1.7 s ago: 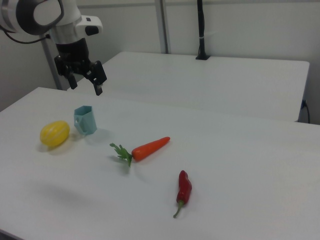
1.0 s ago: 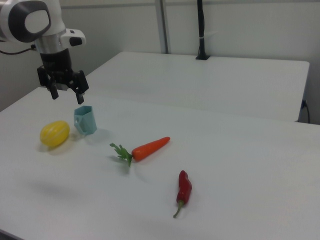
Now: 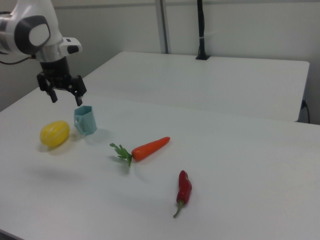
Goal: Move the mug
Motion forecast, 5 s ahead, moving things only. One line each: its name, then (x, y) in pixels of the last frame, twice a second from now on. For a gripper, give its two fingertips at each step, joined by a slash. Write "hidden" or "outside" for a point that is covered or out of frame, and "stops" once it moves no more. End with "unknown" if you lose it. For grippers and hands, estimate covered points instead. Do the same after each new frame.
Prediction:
light blue hexagonal mug: (85, 120) (85, 120) (85, 120) (85, 120) (85, 120) (85, 120) (86, 117) (86, 114) (86, 110) (81, 102) (77, 95)
gripper: (79, 105)/(57, 102) (87, 111)/(66, 107) (86, 114)/(68, 111) (83, 120)/(68, 117) (82, 124)/(68, 122) (85, 128)/(72, 127) (84, 131)/(76, 130) (84, 131)/(79, 131) (85, 120)/(80, 119) (82, 104)/(77, 104) (72, 104)/(67, 104)

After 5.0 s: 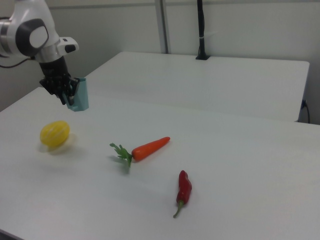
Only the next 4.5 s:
light blue hexagonal mug: (77, 94) (85, 117) (92, 137) (99, 157) (105, 163) (109, 160) stops
gripper: (72, 104)/(66, 104) (80, 123)/(73, 122) (84, 155)/(77, 153) (93, 172)/(87, 171) (103, 176)/(97, 175) (105, 178)/(97, 175) (108, 181)/(88, 176) (99, 150)/(76, 144) (80, 109)/(60, 102) (82, 91)/(62, 84)

